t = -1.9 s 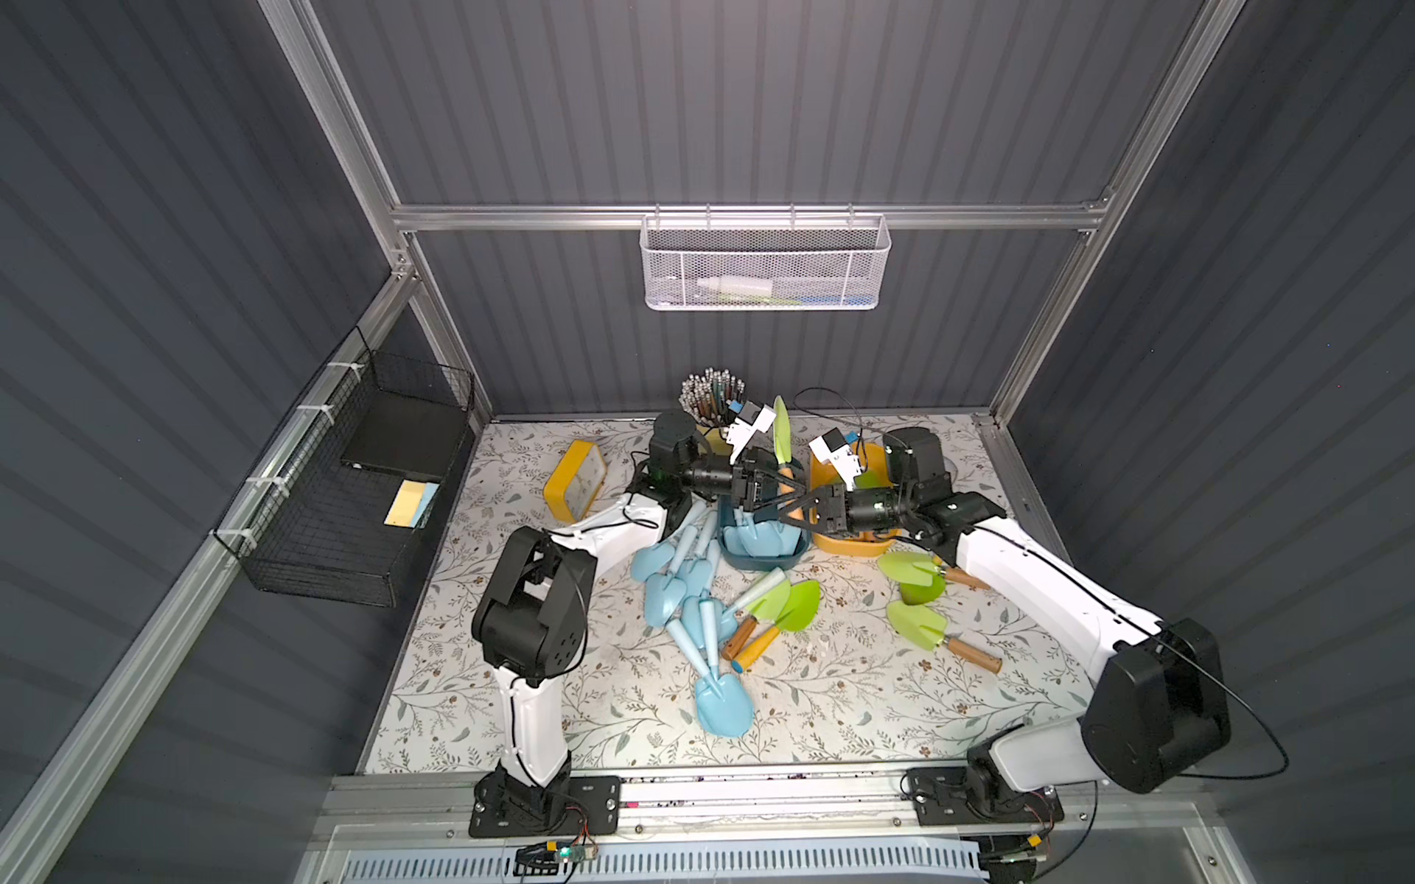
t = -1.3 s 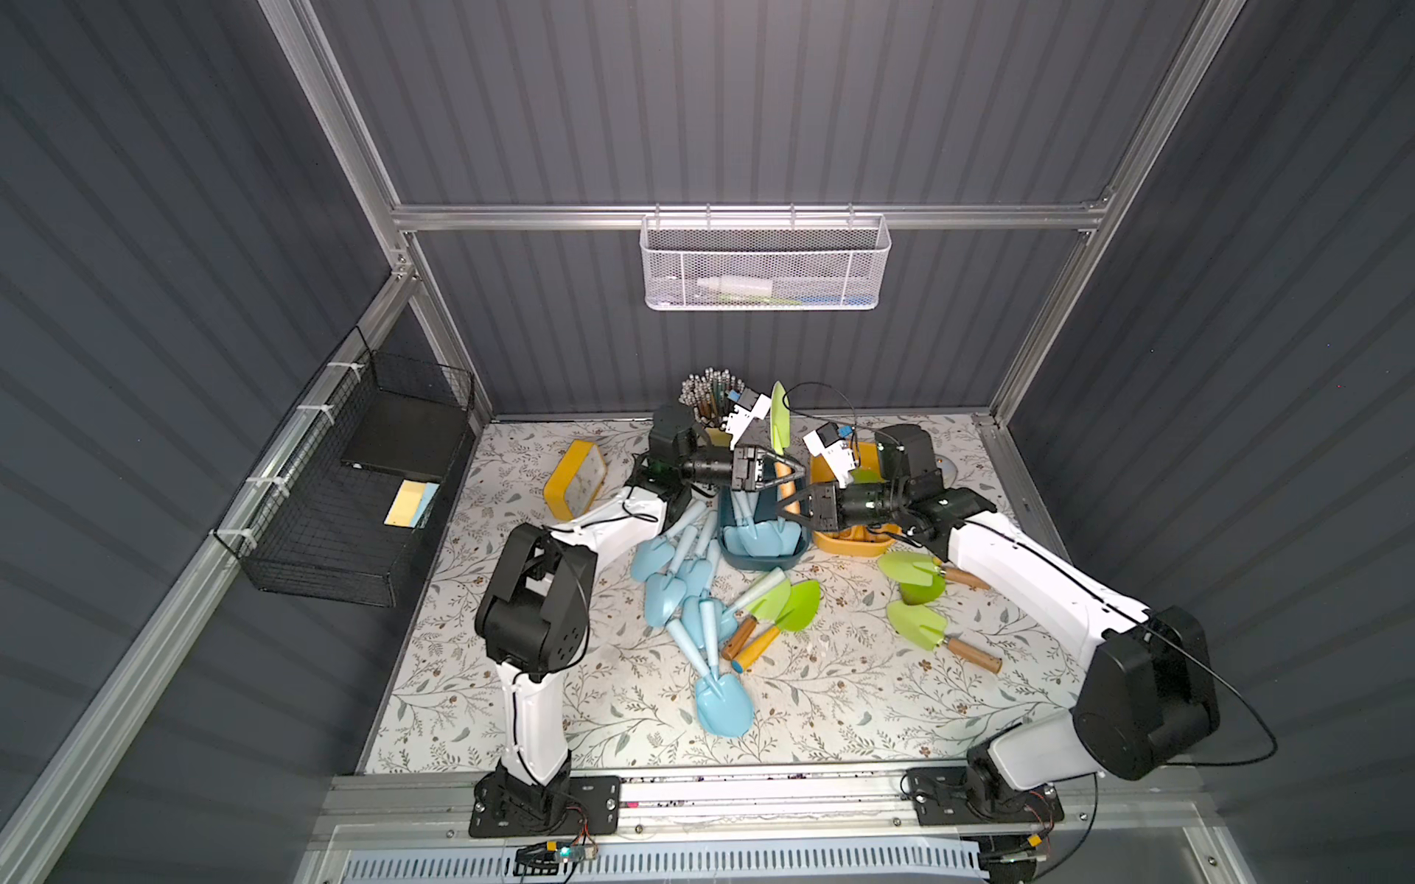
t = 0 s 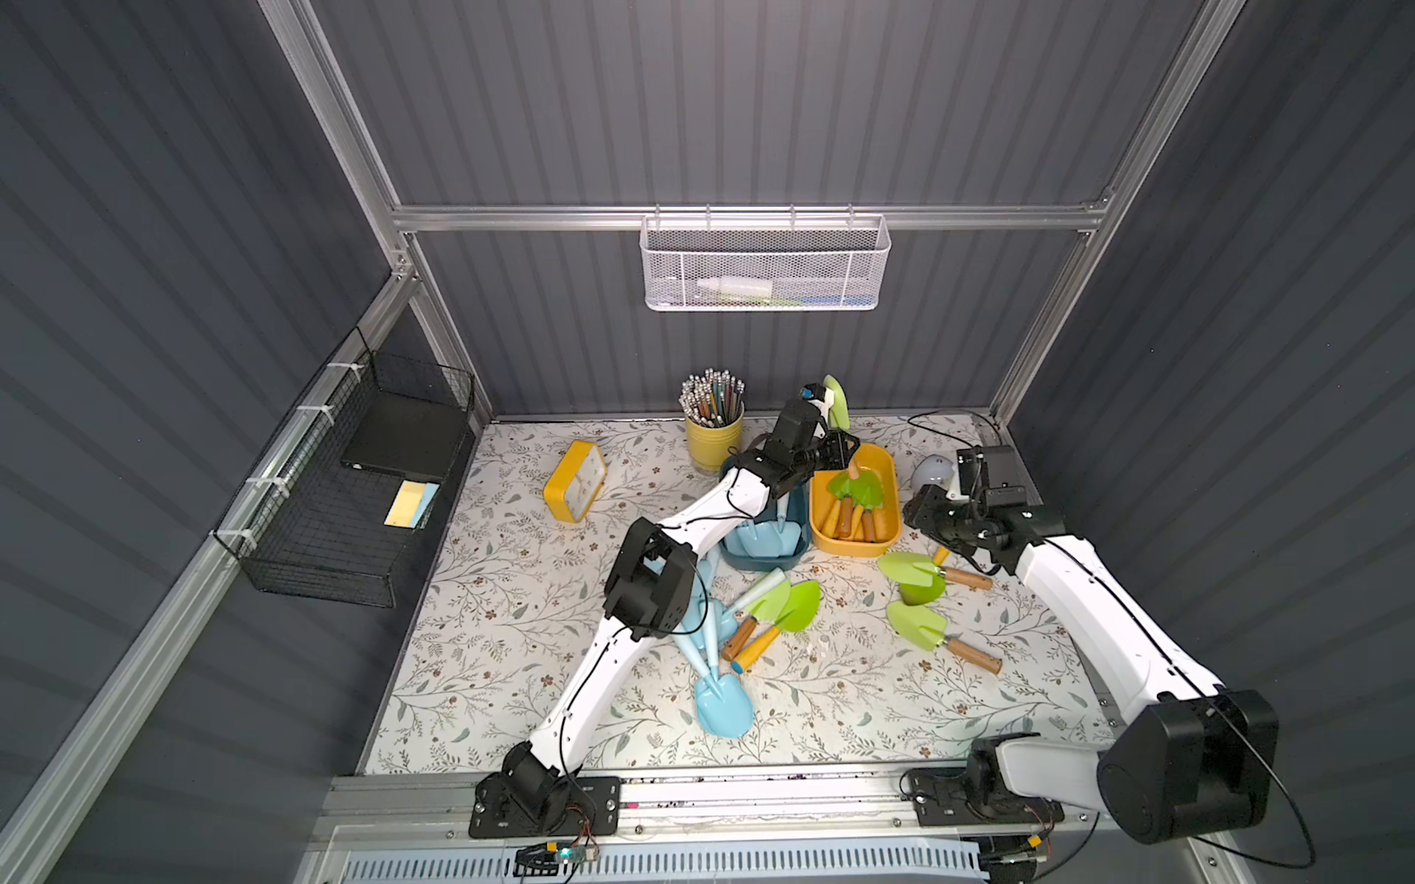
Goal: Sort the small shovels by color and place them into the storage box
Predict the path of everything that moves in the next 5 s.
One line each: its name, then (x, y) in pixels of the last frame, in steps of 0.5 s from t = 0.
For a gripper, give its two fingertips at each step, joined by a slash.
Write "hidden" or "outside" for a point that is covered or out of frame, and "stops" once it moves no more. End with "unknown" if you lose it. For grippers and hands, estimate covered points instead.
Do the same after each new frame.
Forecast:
light green shovel with wooden handle: (840, 427) (845, 451) (840, 469) (846, 485) (843, 499) stops
left gripper: (853, 442)/(849, 457) (851, 473)/(847, 488) (842, 488)/(836, 502) (852, 505)/(845, 518) (864, 503)/(856, 525) (844, 486)/(836, 510) (760, 453)/(755, 477) (737, 552)/(726, 574) (763, 579)/(752, 604) (771, 585)/(761, 608) (776, 590)/(767, 608)
right gripper: (909, 502)/(904, 522) (911, 506)/(906, 526) (906, 519)/(904, 539) (905, 527)/(902, 547) (903, 528)/(902, 548) (890, 529)/(890, 549) (842, 537)/(845, 557) (814, 548)/(819, 568) (816, 546)/(822, 568) (820, 549)/(828, 571) (827, 558)/(835, 580)

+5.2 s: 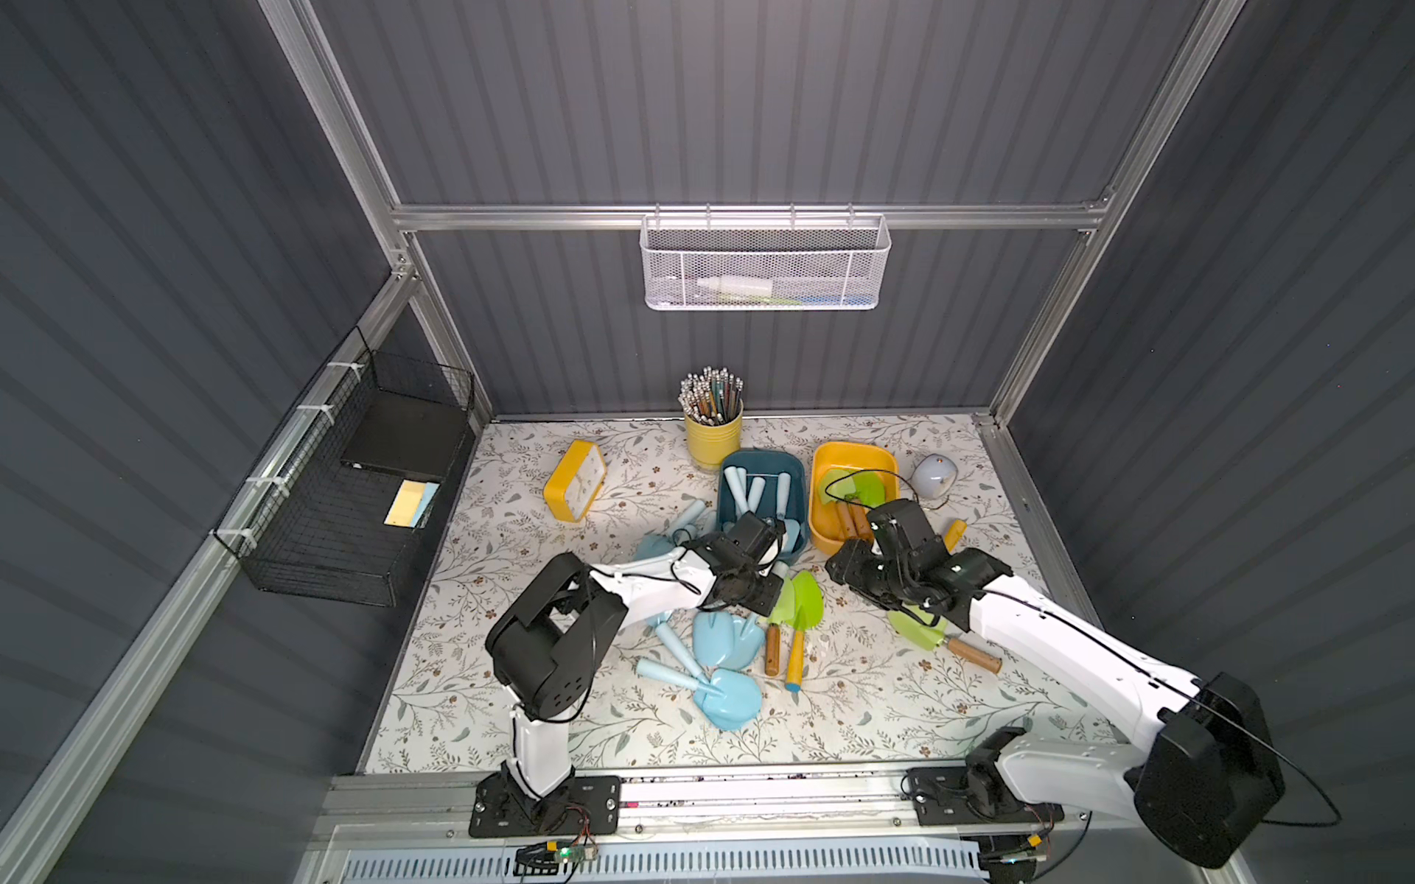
light blue shovel: (736, 623) (806, 545) (802, 517) (771, 513) stops
green shovel with yellow handle: (800, 630) (800, 630) (800, 630) (800, 630) (800, 630) (800, 630) (805, 632) (835, 624) (878, 513) (847, 488) (834, 495)
left gripper: (778, 592)/(769, 608) (831, 515)/(823, 531) (823, 483)/(810, 497) (789, 476)/(772, 487) (785, 475)/(765, 488) stops
right gripper: (829, 561)/(838, 583) (844, 562)/(853, 584) (860, 558)/(867, 580) (875, 553)/(879, 575) (873, 564)/(880, 583) (807, 623)/(807, 648) (798, 656)/(807, 672) (825, 658)/(838, 669) (862, 550)/(873, 561) (838, 519)/(851, 528) (818, 513)/(836, 526)

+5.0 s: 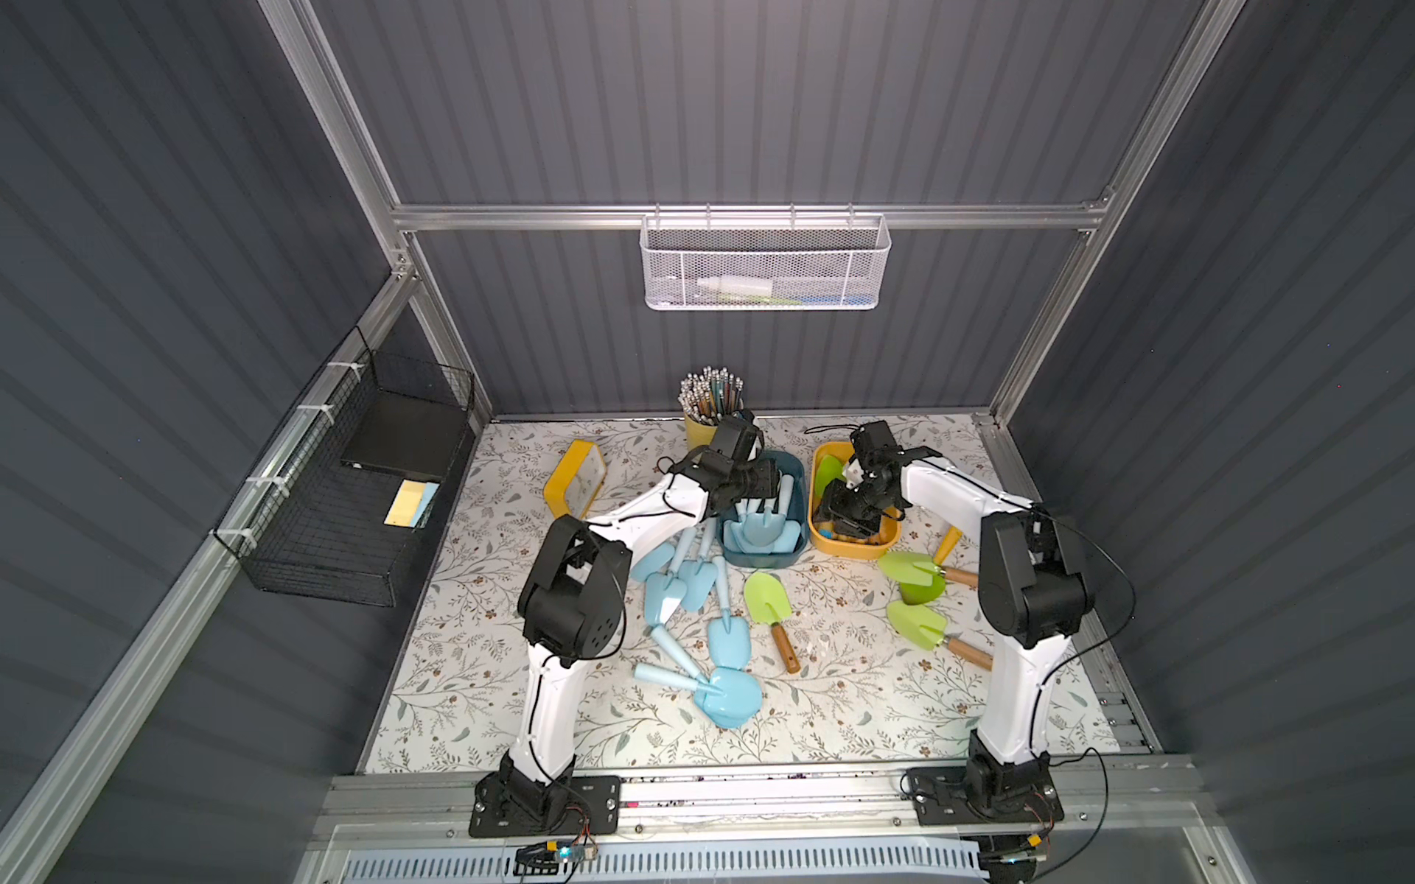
light blue shovel: (727, 617) (727, 617) (727, 617) (724, 617) (714, 615) (724, 560) (752, 509) (765, 501) (760, 511) stops
left gripper: (776, 477)/(756, 491) (751, 524)/(732, 540) (733, 566)/(715, 583) (729, 590)/(713, 604) (725, 588)/(712, 599) (734, 533)/(720, 542) (762, 482)/(749, 490) (779, 473)/(762, 481) (779, 476)/(757, 485) (767, 466)/(747, 480) (761, 468)/(742, 481)
right gripper: (818, 513)/(836, 526) (835, 509)/(846, 527) (847, 509)/(854, 530) (850, 519)/(858, 538) (851, 526)/(860, 545) (845, 522)/(854, 540) (844, 519)/(852, 537) (848, 524)/(857, 543) (843, 544)/(852, 564) (778, 620)/(788, 641) (795, 644)/(808, 657)

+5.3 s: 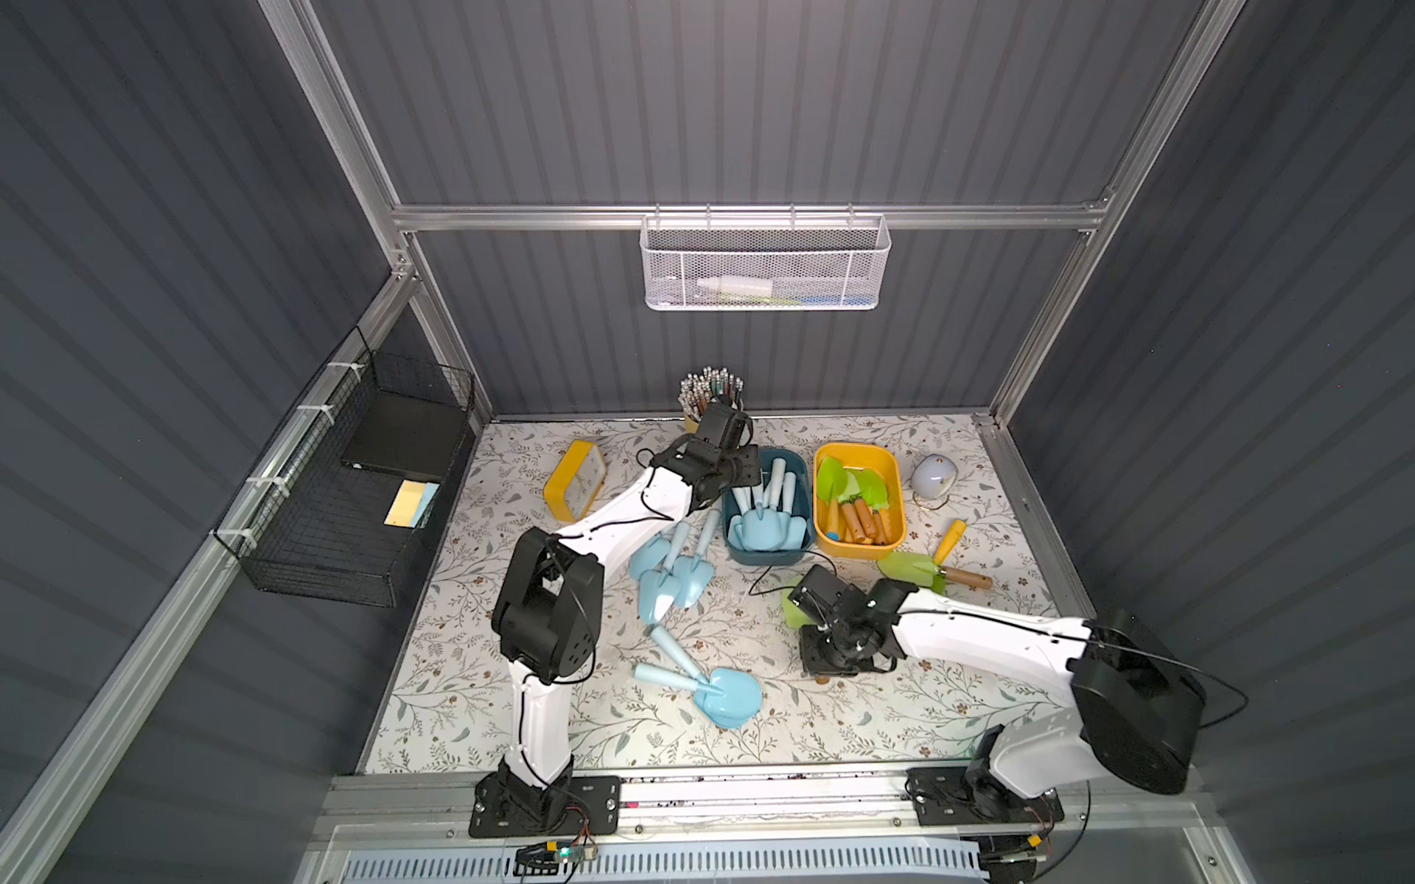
light green shovel with wooden handle: (809, 634) (847, 527) (846, 486) (836, 486) (836, 496) stops
light blue shovel: (699, 561) (699, 561) (699, 561) (699, 561) (699, 561) (699, 561) (699, 561) (699, 561) (703, 548) (722, 495) (745, 477)
left gripper: (758, 469)/(738, 482) (759, 464)/(739, 477) (751, 465)/(731, 478) (749, 467)/(729, 481) (748, 473)/(728, 486) (733, 499)/(713, 511) (721, 530)/(701, 541) (719, 540)/(701, 550) (716, 530)/(703, 537) (732, 472)/(719, 479) (756, 453)/(741, 461)
right gripper: (805, 659)/(820, 667) (837, 561)/(852, 570) (838, 507)/(853, 516) (827, 499)/(843, 510) (830, 494)/(846, 509) (844, 485)/(855, 503) (851, 498)/(862, 516) (849, 503)/(860, 521) (850, 508)/(861, 525) (857, 504)/(868, 522) (874, 507)/(883, 525)

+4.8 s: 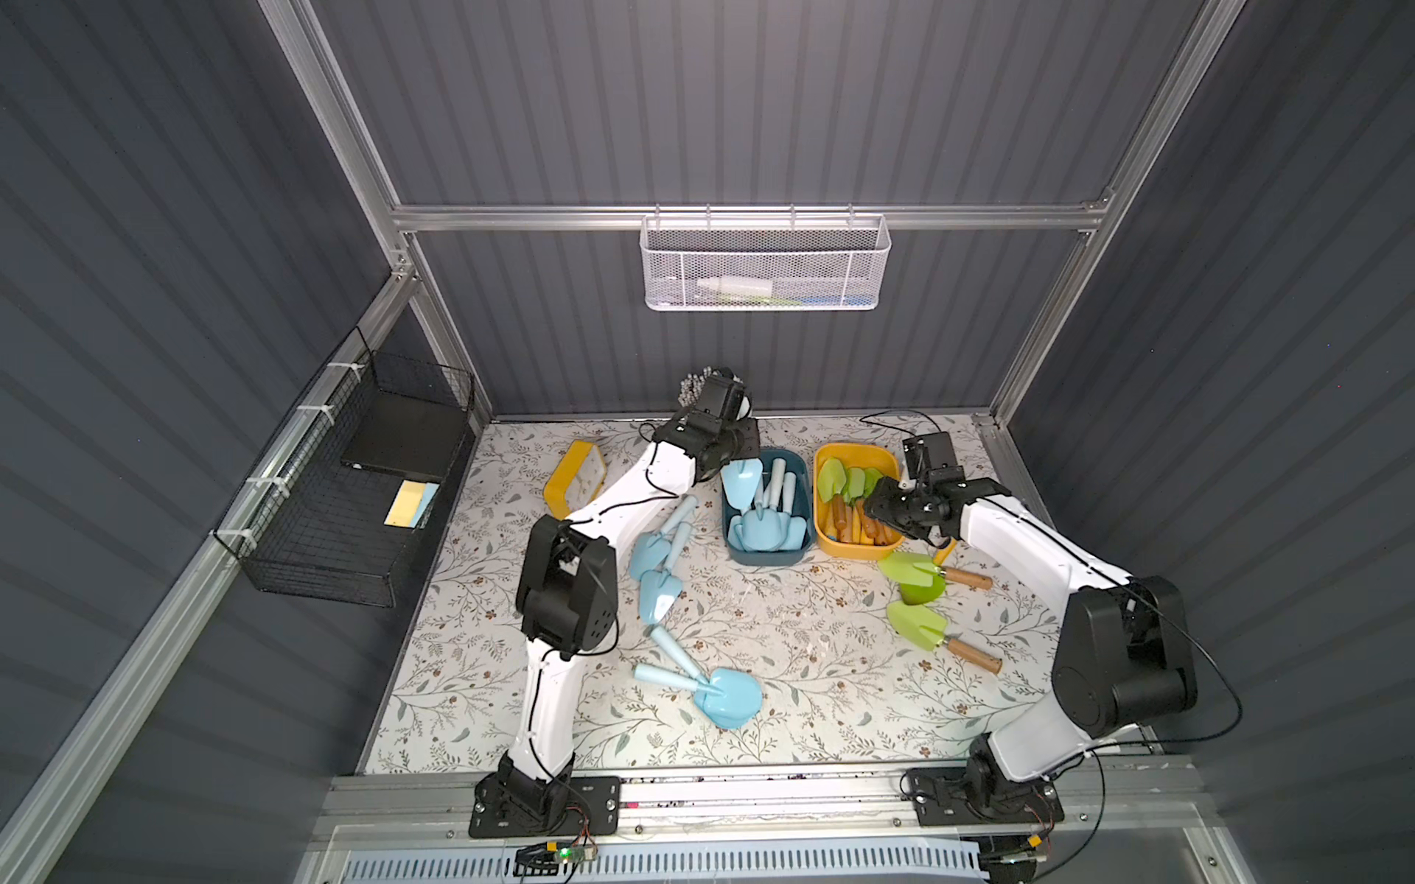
light blue shovel: (741, 466) (752, 492) (761, 511) stops
left gripper: (750, 444)/(736, 451) (765, 467)/(749, 475) (776, 482)/(756, 493) (774, 480)/(755, 493) (773, 480)/(753, 493) (771, 480)/(751, 494) (768, 486)/(748, 499) (765, 497)/(756, 518) stops
right gripper: (867, 502)/(876, 519) (885, 514)/(893, 533) (913, 526)/(922, 546) (946, 550)/(955, 579) (961, 560)/(969, 592) (966, 563)/(974, 593) (971, 589)/(985, 619) (949, 636)/(968, 673) (929, 657)/(949, 688) (916, 665)/(934, 688) (906, 633)/(921, 649)

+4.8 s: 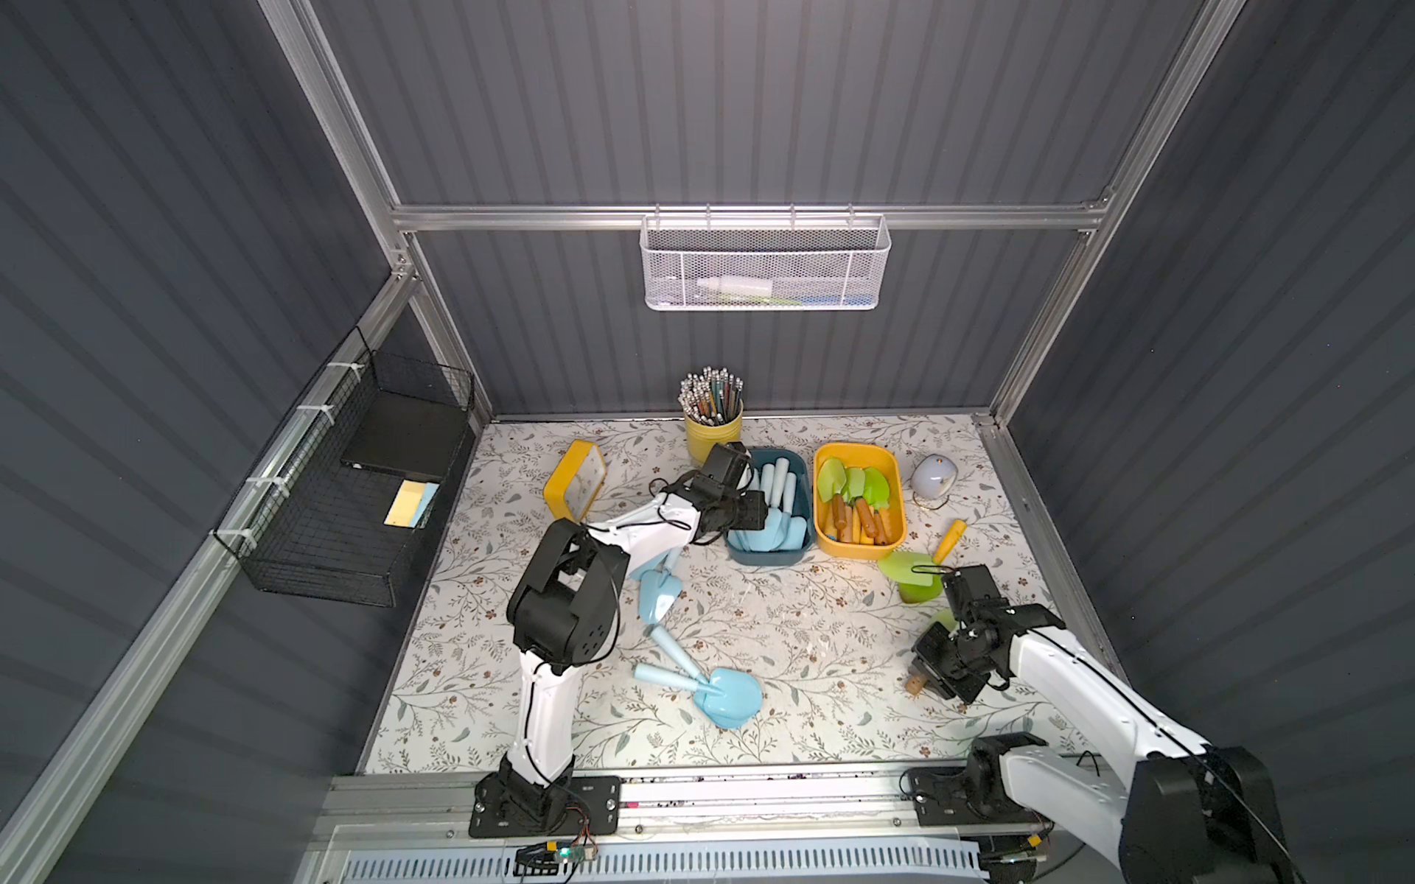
light green shovel with wooden handle: (935, 648) (898, 562) (852, 489) (835, 487) (839, 491) stops
left gripper: (765, 506)/(758, 528) (766, 501)/(759, 525) (759, 497)/(753, 520) (754, 493)/(747, 515) (753, 494)/(746, 517) (750, 497)/(743, 522) (750, 496)/(743, 520) (751, 490)/(745, 514) (750, 489)/(743, 514) (750, 494)/(743, 518) (728, 525)/(718, 548)
right gripper: (913, 661)/(929, 678) (885, 579)/(900, 593) (840, 503)/(855, 515) (824, 497)/(841, 509) (833, 494)/(851, 508) (849, 482)/(867, 497) (835, 479)/(853, 495) (830, 478)/(848, 495) (826, 487)/(846, 501) (834, 483)/(850, 500) (836, 501)/(853, 517)

